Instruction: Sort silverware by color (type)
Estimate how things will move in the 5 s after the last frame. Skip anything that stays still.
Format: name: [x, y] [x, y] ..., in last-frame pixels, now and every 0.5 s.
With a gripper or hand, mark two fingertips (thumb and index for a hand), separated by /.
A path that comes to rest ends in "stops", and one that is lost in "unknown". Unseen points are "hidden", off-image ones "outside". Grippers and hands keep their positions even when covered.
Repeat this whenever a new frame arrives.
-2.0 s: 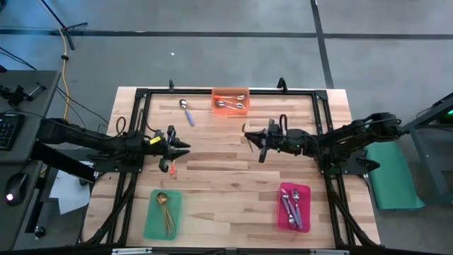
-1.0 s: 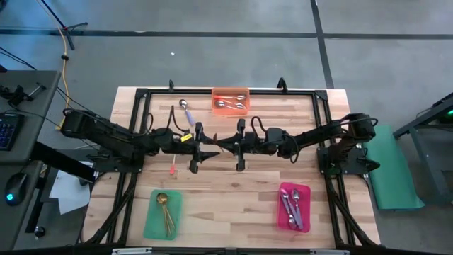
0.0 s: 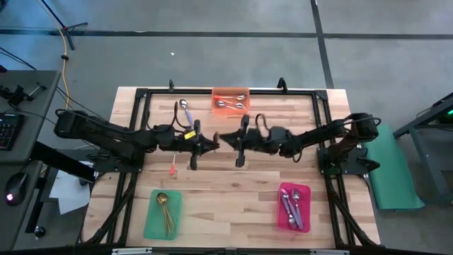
gold spoon: [216, 142] [195, 159] [179, 188] [171, 202] [169, 206] [169, 210] [170, 215] stops
robot's left gripper: [220, 146]/[220, 146] [196, 162]/[196, 163] [174, 199]/[174, 200] [167, 213]/[168, 213] [166, 214]/[166, 215] [162, 214]/[164, 218] [176, 189]/[176, 190] [189, 164]/[189, 164] [191, 143]/[192, 145] [172, 150]/[176, 153] [172, 149]/[176, 153]
robot's right gripper: [218, 136]/[218, 136] [225, 133]/[225, 133] [227, 140]/[227, 140] [227, 141]/[227, 141] [228, 146]/[228, 146] [228, 148]/[228, 148] [226, 144]/[226, 144] [223, 133]/[223, 133] [220, 127]/[220, 127] [218, 132]/[218, 132] [217, 141]/[217, 141]

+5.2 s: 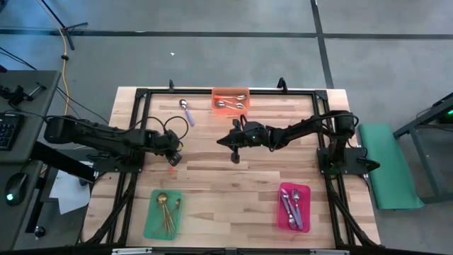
orange-handled spoon: [174, 156] [175, 151] [194, 145] [196, 143] [195, 140] [195, 139] [198, 135] [207, 121] hidden [230, 102] [230, 101]
robot's left gripper: [173, 149]/[176, 152] [176, 150]/[176, 150] [199, 144]/[199, 144] [198, 139]/[198, 139] [197, 137]/[197, 137] [197, 137]/[197, 137] [198, 136]/[198, 137] [199, 140]/[199, 141] [199, 145]/[199, 145] stops
robot's right gripper: [217, 142]/[217, 142] [217, 144]/[217, 144] [214, 146]/[214, 145] [197, 152]/[197, 145] [192, 144]/[192, 139] [192, 141]/[192, 141] [195, 135]/[195, 135] [212, 111]/[212, 111] [230, 93]/[230, 93] [233, 97]/[233, 97] [227, 92]/[228, 88]

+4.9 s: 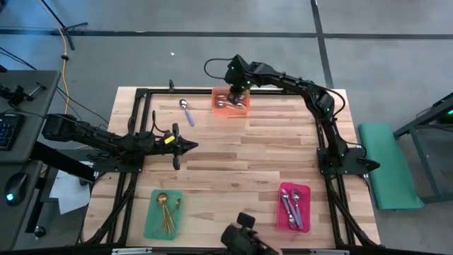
robot's left gripper: [199, 145]/[199, 145] [193, 145]/[193, 145] [189, 151]/[189, 151] [183, 139]/[183, 139] [179, 134]/[179, 134] [179, 133]/[179, 133] [179, 133]/[179, 133] [179, 132]/[179, 132] [179, 131]/[179, 131] [181, 130]/[181, 130] [182, 128]/[182, 128]
robot's right gripper: [231, 93]/[232, 90] [199, 93]/[201, 91] [188, 102]/[190, 99] [188, 108]/[192, 104] [189, 114]/[189, 114] [188, 115]/[188, 115] [190, 113]/[190, 113] [203, 123]/[203, 123] [210, 114]/[210, 114] [204, 113]/[204, 113] [205, 124]/[205, 124]

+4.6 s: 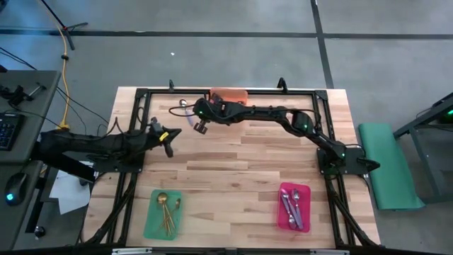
purple-handled spoon: [187, 112] [187, 112] [187, 112] [186, 114] [183, 118] [179, 127] [180, 128] [183, 128] [185, 128] [196, 132] [208, 137]
robot's left gripper: [181, 130]/[181, 130] [181, 127]/[181, 127] [183, 118]/[186, 120] [186, 110]/[190, 113] [178, 117]/[182, 120] [174, 130]/[175, 131] [185, 131]/[185, 131] [192, 123]/[193, 126] [189, 124]/[190, 127] [191, 130]/[191, 130] [209, 136]/[209, 137]
robot's right gripper: [202, 112]/[202, 112] [212, 123]/[212, 123] [244, 112]/[244, 112] [249, 113]/[249, 113] [250, 113]/[250, 113] [249, 113]/[249, 113] [246, 129]/[246, 129] [239, 143]/[240, 141] [239, 146]/[240, 143] [244, 149]/[245, 146] [236, 156]/[237, 152]

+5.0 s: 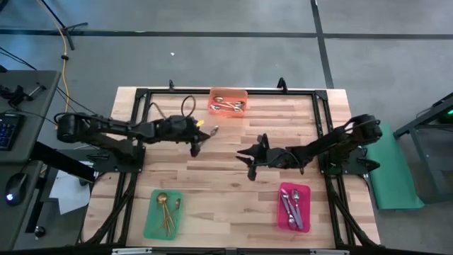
purple-handled spoon: [208, 137] [210, 140] [211, 143] [219, 147] [252, 158] [281, 180] [291, 197] [290, 204] [290, 209] [292, 212] [292, 212]
robot's left gripper: [209, 136]/[209, 137] [216, 143]/[216, 143] [215, 144]/[215, 144] [215, 145]/[215, 146] [206, 144]/[206, 146] [204, 144]/[204, 146] [204, 145]/[204, 147] [204, 145]/[204, 147] [204, 145]/[204, 147] [205, 151]/[205, 153] [204, 147]/[204, 147]
robot's right gripper: [236, 156]/[237, 152] [219, 156]/[222, 147] [209, 153]/[210, 145] [208, 150]/[208, 149] [240, 155]/[240, 155] [283, 192]/[284, 192] [296, 208]/[296, 208] [294, 209]/[295, 209] [292, 210]/[295, 209] [289, 201]/[291, 198] [251, 167]/[251, 167]

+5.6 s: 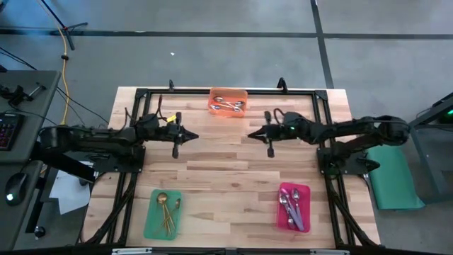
human hand: outside outside outside outside outside outside outside outside [25, 228]/[16, 219] [26, 212]/[16, 201] [27, 190]/[17, 176]
robot's left gripper: [199, 137]/[199, 137] [191, 133]/[191, 133] [186, 133]/[186, 133] [178, 132]/[178, 132] [178, 131]/[178, 131] [177, 126]/[177, 126] stops
robot's right gripper: [247, 137]/[247, 137] [272, 131]/[272, 131] [282, 129]/[282, 129] [287, 129]/[287, 129] [290, 122]/[290, 122] stops

